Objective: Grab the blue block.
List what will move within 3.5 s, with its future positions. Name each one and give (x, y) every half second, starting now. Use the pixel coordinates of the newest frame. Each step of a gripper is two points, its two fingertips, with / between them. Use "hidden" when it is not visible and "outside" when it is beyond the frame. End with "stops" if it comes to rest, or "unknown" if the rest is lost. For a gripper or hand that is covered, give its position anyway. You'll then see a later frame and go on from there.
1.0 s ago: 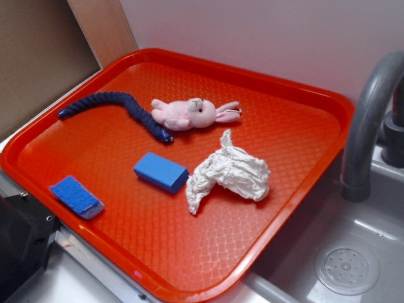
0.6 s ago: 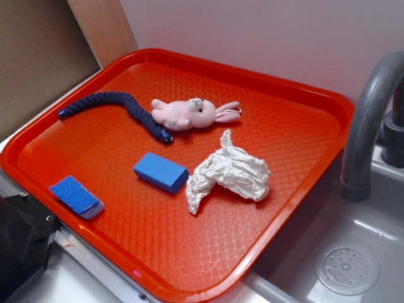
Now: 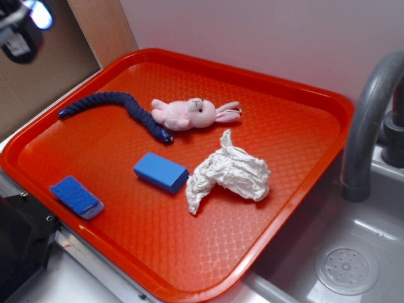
smooth blue block: (161, 172) (161, 172) (161, 172) (161, 172) (161, 172) (162, 171) (142, 144) (91, 79)
robot's right gripper: (55, 24)/(47, 47) (132, 57)/(99, 93) (166, 112)/(124, 144) (183, 143)/(145, 174) (192, 162)/(155, 194) (192, 165)/(166, 190) (168, 139)/(148, 168) (107, 49)/(109, 78)

